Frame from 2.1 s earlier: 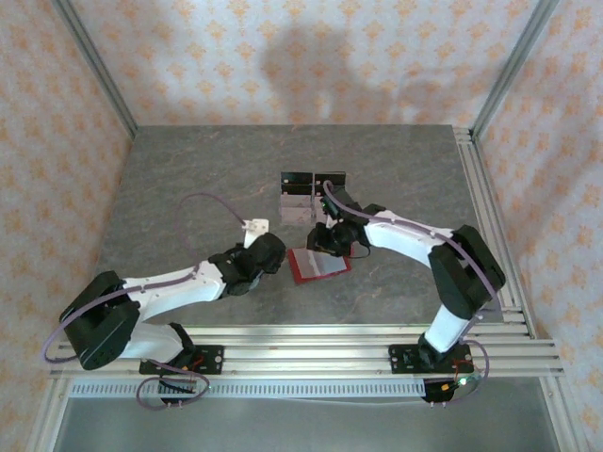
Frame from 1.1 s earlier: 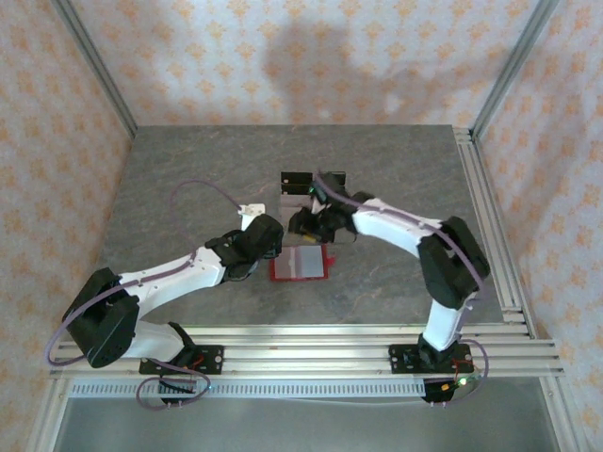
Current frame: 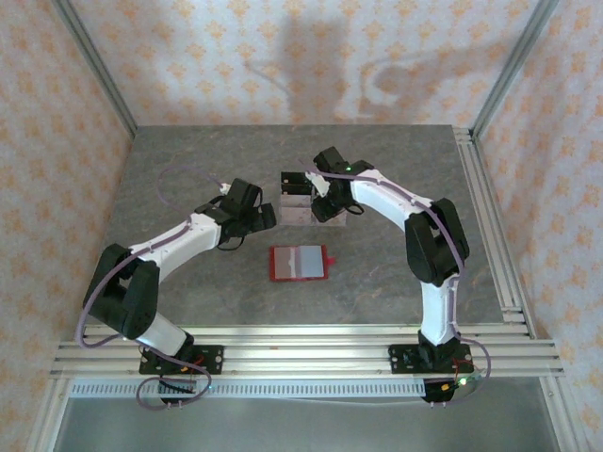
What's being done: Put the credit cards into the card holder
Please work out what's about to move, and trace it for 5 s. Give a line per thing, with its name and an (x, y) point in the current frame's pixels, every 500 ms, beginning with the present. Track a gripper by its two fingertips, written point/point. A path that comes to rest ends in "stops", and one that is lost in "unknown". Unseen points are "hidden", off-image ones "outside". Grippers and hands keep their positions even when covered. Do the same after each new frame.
clear rack with cards: (313, 198) (313, 197) (314, 197) (314, 197) (319, 197) (343, 200) (361, 203) stops
pale pink credit card: (296, 216) (296, 215) (297, 214) (297, 214) (301, 214) (324, 214) (341, 217) (346, 220) (345, 219) (344, 216) (343, 214)
robot's left gripper: (235, 224)/(267, 216) (238, 227)/(269, 219) (237, 223)/(267, 212) (241, 198)/(268, 183) (243, 192)/(269, 177) (275, 178)/(302, 168) (307, 184)/(335, 177) (267, 175)/(295, 165) (245, 184)/(275, 172) (236, 186)/(265, 173) (235, 188)/(264, 175)
robot's right gripper: (321, 215)/(333, 207) (324, 216)/(335, 208) (325, 213)/(336, 206) (327, 210)/(338, 202) (333, 204)/(347, 199) (354, 223)/(370, 222) (359, 225)/(376, 225) (348, 213)/(366, 209) (341, 210)/(355, 202) stops

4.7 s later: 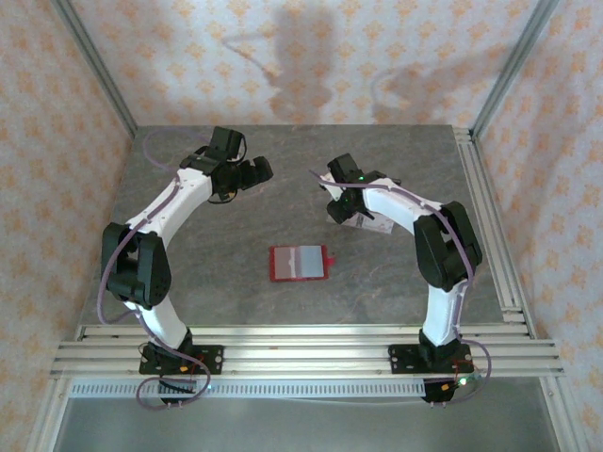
pale pink credit card: (344, 216) (343, 213) (340, 210) (337, 206) (332, 198) (323, 193) (319, 228) (305, 245) (303, 252) (302, 254) (300, 257)
robot's left gripper: (236, 187)/(265, 174) (235, 188)/(264, 175) (235, 188)/(264, 175) (236, 189)/(265, 175) (237, 189)/(266, 175) (226, 209)/(257, 198) (237, 247)/(271, 249) (242, 255)/(275, 262) (239, 258)/(271, 265) stops
robot's right gripper: (338, 213)/(349, 203) (341, 213)/(350, 205) (341, 207)/(342, 206) (338, 206)/(338, 206) (331, 200)/(331, 200) (331, 196)/(331, 196) (325, 231)/(325, 231) (312, 248)/(312, 248) (310, 256)/(310, 256) (308, 257)/(308, 257) (308, 261)/(308, 261)

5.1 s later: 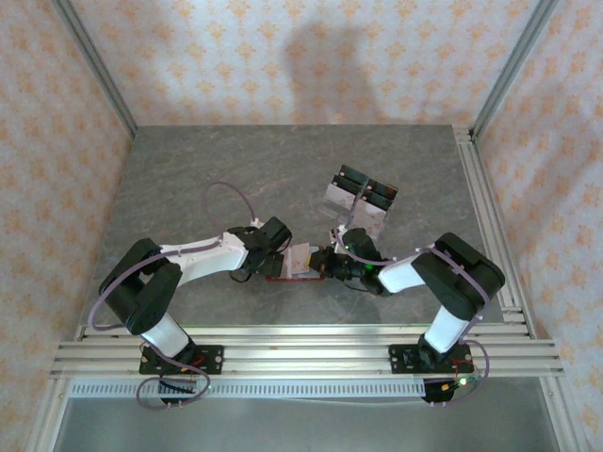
pale pink credit card: (300, 258) (298, 260) (296, 261) (295, 262) (293, 261) (290, 261) (290, 262) (290, 262) (288, 262) (276, 261) (278, 262)
robot's left gripper: (238, 257)/(270, 265) (238, 257)/(270, 265) (238, 257)/(270, 265) (237, 257)/(269, 264) (237, 257)/(269, 264) (237, 257)/(269, 264) (225, 238)/(259, 239) (217, 254)/(251, 255) (220, 259)/(254, 261) stops
robot's right gripper: (307, 261)/(307, 261) (305, 264)/(305, 264) (302, 265)/(302, 265) (303, 267)/(303, 267) (301, 266)/(301, 266) (295, 264)/(297, 266) (294, 249)/(301, 251) (306, 258)/(306, 258) (300, 260)/(300, 260) (288, 260)/(288, 260) (285, 259)/(285, 259)

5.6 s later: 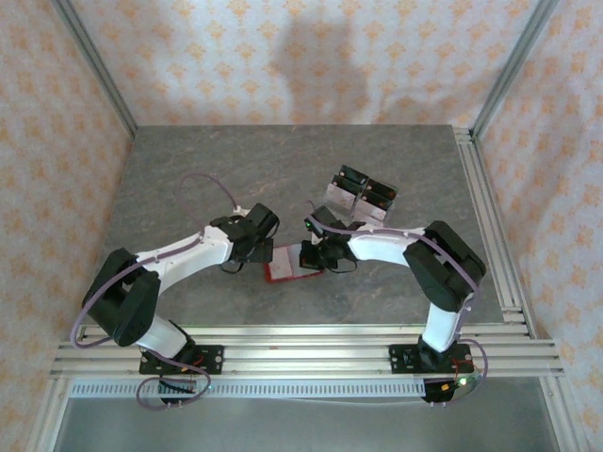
robot's left gripper: (227, 249)/(261, 250) (224, 256)/(258, 258) (223, 265)/(257, 267) (224, 266)/(258, 267) (226, 265)/(259, 267) (227, 259)/(259, 264) (224, 235)/(256, 238) (218, 240)/(252, 238) (222, 255)/(255, 251) (230, 264)/(263, 262) (227, 274)/(260, 268)
robot's right gripper: (303, 264)/(303, 264) (300, 256)/(300, 256) (295, 262)/(295, 262) (297, 266)/(297, 266) (293, 269)/(293, 269) (304, 238)/(314, 238) (303, 247)/(314, 245) (299, 254)/(312, 251) (300, 255)/(306, 253) (289, 257)/(299, 256) (290, 254)/(301, 253)

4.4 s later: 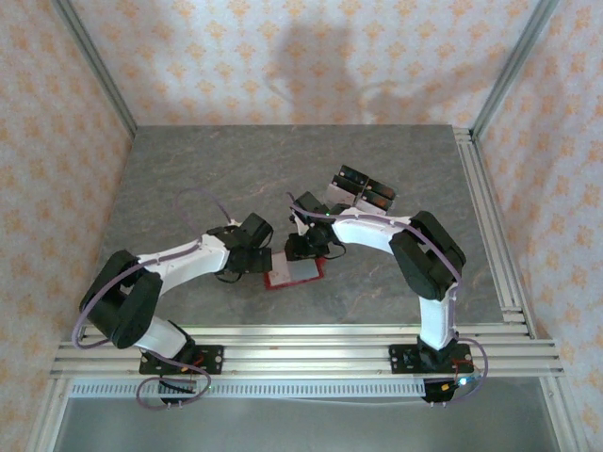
red card holder: (293, 268) (293, 268) (294, 268) (294, 266) (294, 262) (294, 258) stops
pale pink credit card: (279, 268) (279, 268) (280, 268) (280, 266) (280, 260) (280, 255) stops
robot's left gripper: (229, 264)/(262, 262) (228, 273)/(261, 268) (231, 273)/(264, 267) (234, 271)/(267, 266) (237, 249)/(269, 246) (235, 237)/(268, 234) (235, 240)/(268, 237) (235, 247)/(267, 243) (244, 255)/(277, 256) (249, 262)/(282, 269) (256, 265)/(287, 276)
robot's right gripper: (290, 258)/(300, 257) (288, 256)/(299, 255) (297, 251)/(309, 249) (297, 254)/(307, 252) (306, 247)/(312, 246) (302, 244)/(315, 243) (299, 248)/(314, 246) (298, 248)/(309, 247) (291, 249)/(303, 249) stops

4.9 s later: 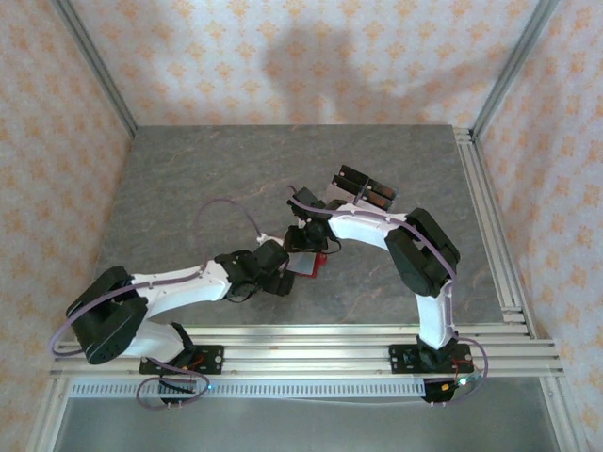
red card holder: (291, 257) (290, 256) (290, 254) (290, 253) (291, 253) (292, 253) (303, 255) stops
robot's left gripper: (255, 267)/(286, 277) (257, 258)/(289, 267) (254, 253)/(287, 261) (243, 249)/(277, 254) (230, 248)/(262, 250) (229, 243)/(263, 245) (232, 237)/(266, 237) (234, 237)/(268, 238) (231, 231)/(266, 228) (228, 222)/(262, 216) (227, 220)/(261, 213)
robot's right gripper: (290, 249)/(302, 249) (290, 249)/(302, 249) (292, 233)/(308, 234) (296, 242)/(311, 246) (309, 245)/(326, 248) (324, 256)/(325, 256) (340, 247)/(340, 247) (329, 232)/(343, 229) (353, 216)/(368, 211) (360, 220)/(375, 214) (362, 223)/(376, 217)

